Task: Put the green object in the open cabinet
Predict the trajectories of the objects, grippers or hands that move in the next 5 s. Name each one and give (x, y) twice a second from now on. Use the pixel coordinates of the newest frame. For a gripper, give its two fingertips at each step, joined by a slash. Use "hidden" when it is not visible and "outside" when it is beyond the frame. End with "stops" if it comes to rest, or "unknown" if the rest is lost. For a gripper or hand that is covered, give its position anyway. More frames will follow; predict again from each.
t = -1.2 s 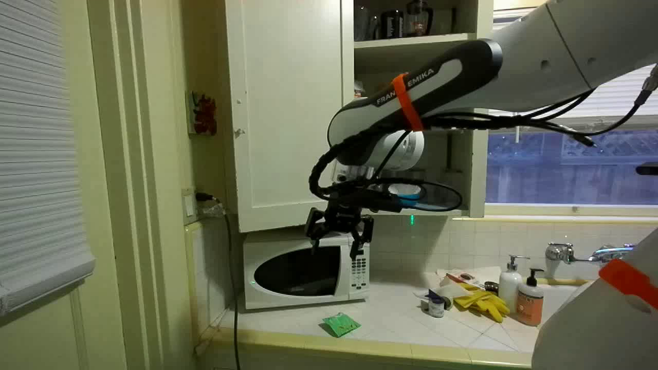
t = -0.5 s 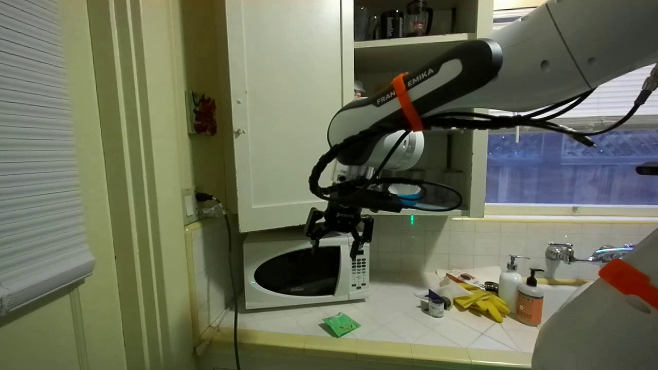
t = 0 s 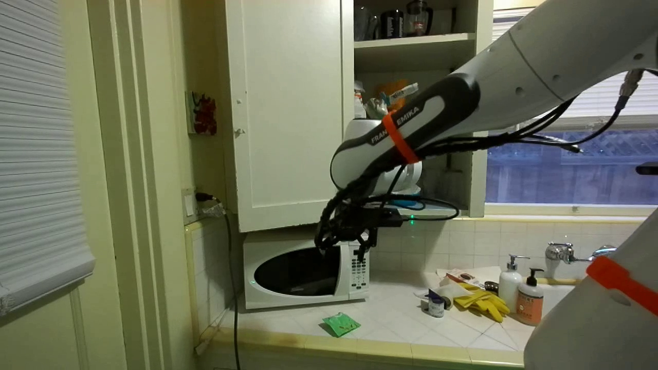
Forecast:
green packet: (341, 325) (341, 325) (341, 325) (341, 325) (341, 325) (341, 325) (341, 325) (342, 324) (346, 317) (361, 308) (389, 282)
gripper: (359, 260)/(327, 262) (375, 279)/(347, 287) (370, 282)/(343, 292) (353, 298)/(330, 316) (357, 301)/(335, 320) (345, 307)/(325, 327) (341, 313)/(323, 332) (336, 318)/(329, 325) (338, 310)/(338, 310) (356, 305)/(355, 305) (384, 280)/(383, 281)

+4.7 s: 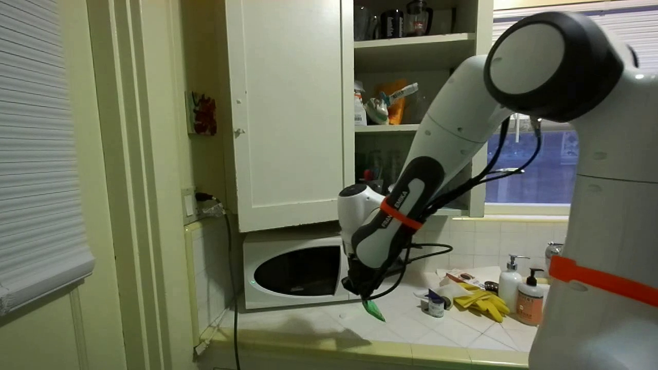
green packet: (372, 307) (403, 260) hidden hidden hidden hidden hidden hidden hidden hidden hidden
gripper: (367, 300)/(367, 300) (400, 253)/(399, 253) (433, 188)/(433, 188) (433, 172)/(432, 172) (440, 113)/(440, 112) (427, 96)/(426, 96) (421, 102)/(421, 102) (409, 108)/(408, 107) (395, 111)/(395, 110) (394, 116)/(385, 112) (401, 109)/(379, 100)

